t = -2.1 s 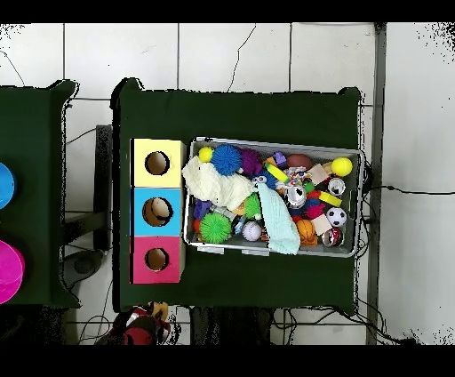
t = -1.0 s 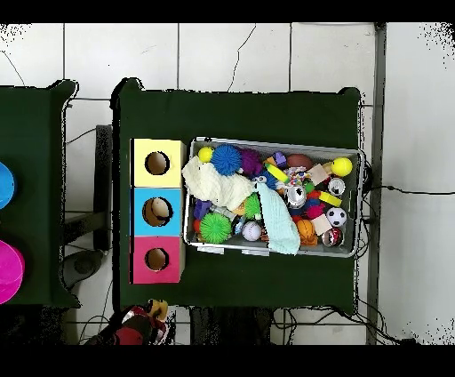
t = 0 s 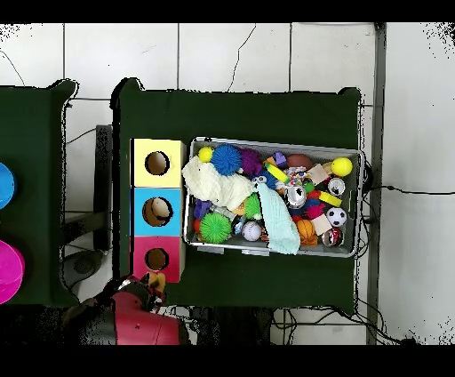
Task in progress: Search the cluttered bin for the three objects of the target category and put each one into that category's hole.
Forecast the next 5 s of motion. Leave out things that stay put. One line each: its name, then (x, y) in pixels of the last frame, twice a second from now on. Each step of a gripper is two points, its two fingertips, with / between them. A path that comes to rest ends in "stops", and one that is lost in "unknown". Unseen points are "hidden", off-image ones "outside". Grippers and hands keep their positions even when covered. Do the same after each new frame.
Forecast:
tan plush animal: (156, 282) (167, 253) (165, 246) (154, 251) (148, 256) (147, 257) (154, 257) hidden hidden hidden hidden
gripper: (155, 278)/(157, 279) (166, 250)/(168, 251) (166, 243)/(167, 244) (151, 249)/(153, 250) (146, 253)/(148, 254) (146, 255)/(147, 255) (148, 252)/(161, 258) (156, 260)/(169, 267) (172, 260)/(185, 269) (217, 233)/(229, 243) (215, 206)/(228, 214)

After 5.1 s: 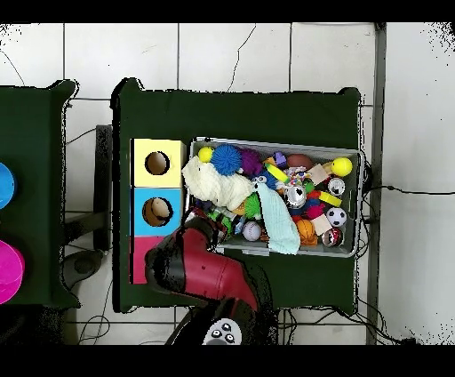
cream knitted cloth: (217, 184) (217, 184) (217, 184) (217, 184) (216, 182) (217, 180) (216, 176) (217, 175) (240, 176) (286, 179) (309, 184)
purple toy block: (202, 209) (202, 209) (203, 209) (205, 207) (209, 200) (217, 192) (225, 183) (228, 181) (252, 182) (291, 190) (316, 204)
gripper: (211, 205)/(224, 212) (200, 204)/(212, 211) (211, 204)/(223, 210) (214, 198)/(227, 202) (218, 190)/(231, 194) (226, 184)/(239, 187) (231, 175)/(232, 175) (231, 172)/(231, 172) (258, 174)/(258, 174) (310, 182)/(310, 182) (336, 206)/(337, 206)

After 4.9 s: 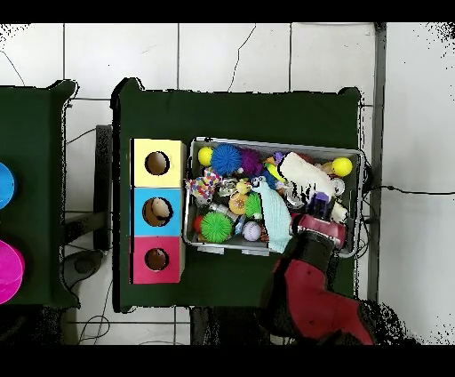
cream knitted cloth: (310, 181) (306, 189) (304, 195) stops
purple toy block: (321, 201) (305, 211) (291, 213) (282, 208) (278, 206) stops
gripper: (333, 196)/(334, 197) (327, 216)/(328, 216) (292, 209)/(306, 212) (284, 205)/(299, 209) (268, 196)/(283, 199) (254, 187)/(268, 190) (244, 183)/(259, 185) (239, 172)/(253, 174) (245, 174)/(259, 177) (246, 184)/(259, 187) (234, 183)/(247, 186)

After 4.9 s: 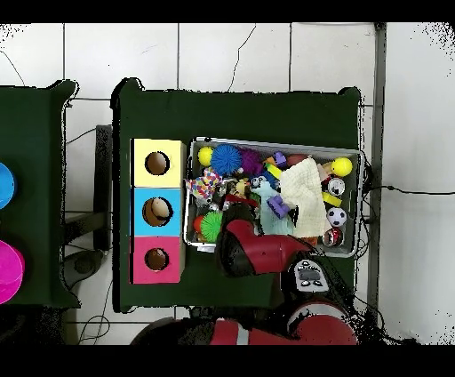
gripper: (235, 184)/(248, 186) (228, 185)/(241, 187) (228, 188)/(241, 190) (230, 188)/(243, 190) (238, 189)/(252, 192) (238, 186)/(252, 189) (228, 188)/(241, 190) (233, 192)/(246, 194) (243, 187)/(256, 190) (249, 190)/(262, 193) (245, 194)/(258, 197)

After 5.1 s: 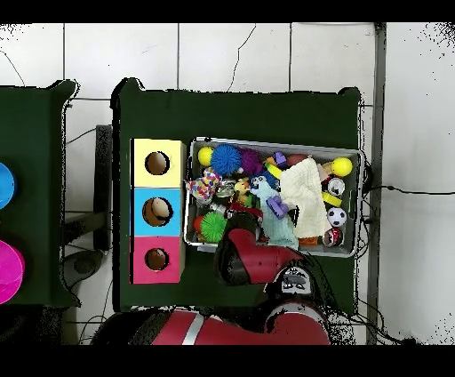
gripper: (243, 193)/(256, 196) (234, 186)/(247, 188) (241, 189)/(254, 192) (239, 192)/(251, 195) (232, 189)/(245, 191) (229, 186)/(229, 186) (229, 184)/(229, 184) (233, 187)/(233, 187) (246, 188)/(246, 188) (255, 193)/(269, 198) (246, 187)/(259, 191)

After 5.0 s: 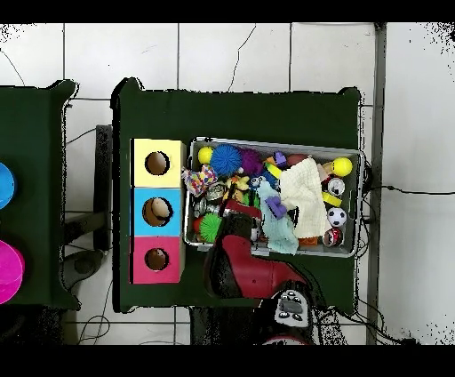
gripper: (239, 184)/(253, 188) (227, 187)/(241, 190) (226, 199)/(239, 201) (225, 199)/(238, 201) (230, 196)/(243, 198) (232, 192)/(244, 195) (228, 181)/(240, 183) (228, 181)/(241, 183) (233, 188)/(240, 190) (241, 190)/(241, 190) (231, 192)/(231, 192)

